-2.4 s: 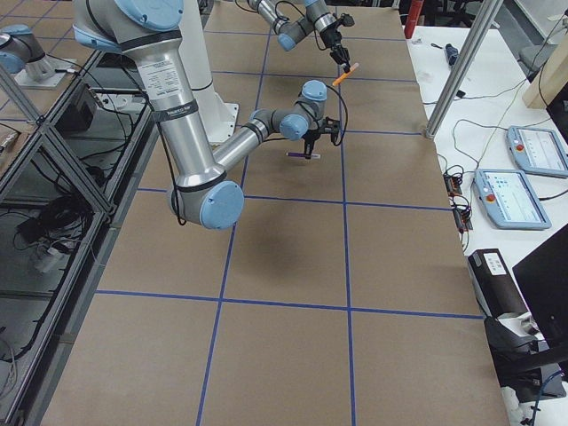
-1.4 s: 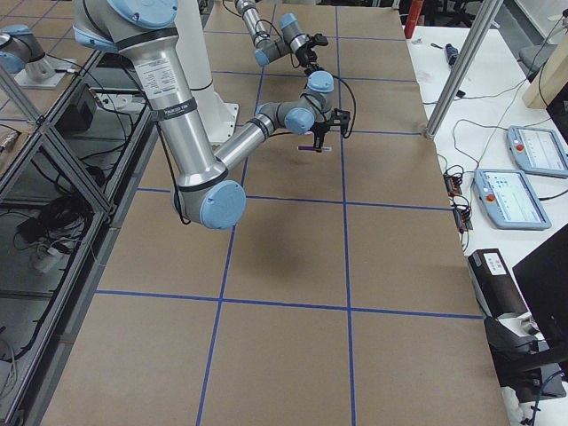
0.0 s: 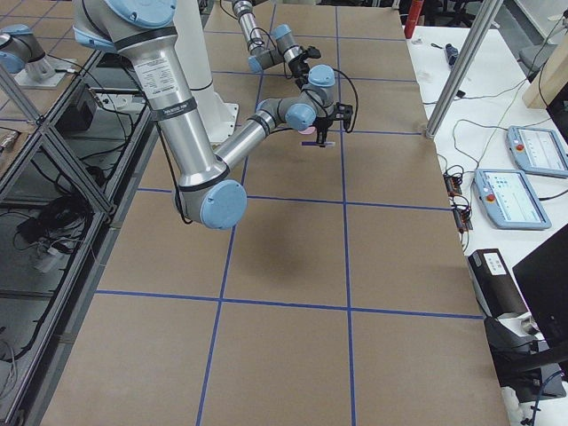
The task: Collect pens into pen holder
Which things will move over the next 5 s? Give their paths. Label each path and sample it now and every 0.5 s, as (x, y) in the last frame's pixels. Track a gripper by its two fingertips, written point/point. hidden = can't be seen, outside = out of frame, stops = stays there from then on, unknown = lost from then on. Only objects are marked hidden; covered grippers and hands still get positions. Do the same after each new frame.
purple pen: (318, 144) (329, 120) (336, 100) (332, 91) (322, 89) (318, 92) (316, 97) (314, 100) (311, 106) (307, 116) (307, 116)
robot's left gripper: (318, 102)/(313, 103) (324, 95)/(314, 95) (338, 86)/(332, 88) (348, 60)/(348, 63) (351, 50)/(352, 54) stops
robot's right gripper: (324, 142)/(323, 145) (334, 119)/(334, 122) (344, 96)/(344, 100) (334, 81)/(335, 85) (322, 83)/(324, 86) (321, 90)/(322, 94) (319, 95)/(320, 98) (316, 99)/(318, 102) (316, 94)/(318, 97) (315, 86)/(320, 96) (311, 77)/(319, 94)

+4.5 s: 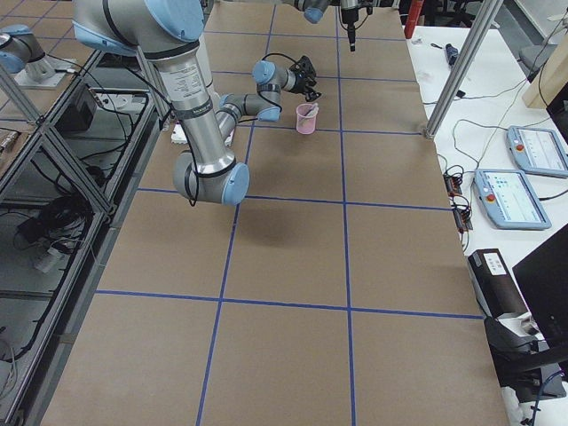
robot's left gripper: (351, 50)/(351, 55) (352, 48)/(352, 53) (356, 36)/(355, 43) (357, 12)/(353, 20) (346, 4)/(342, 13) (332, 5)/(330, 14) outside/(329, 3) stops
robot's right gripper: (315, 86)/(319, 95) (311, 78)/(319, 94) (312, 82)/(318, 99) (323, 110)/(325, 129) (325, 176)/(329, 196) (328, 208)/(329, 230) (331, 225)/(331, 251) (328, 250)/(329, 279) (319, 265)/(318, 296) (316, 266)/(313, 298) (315, 268)/(313, 300)

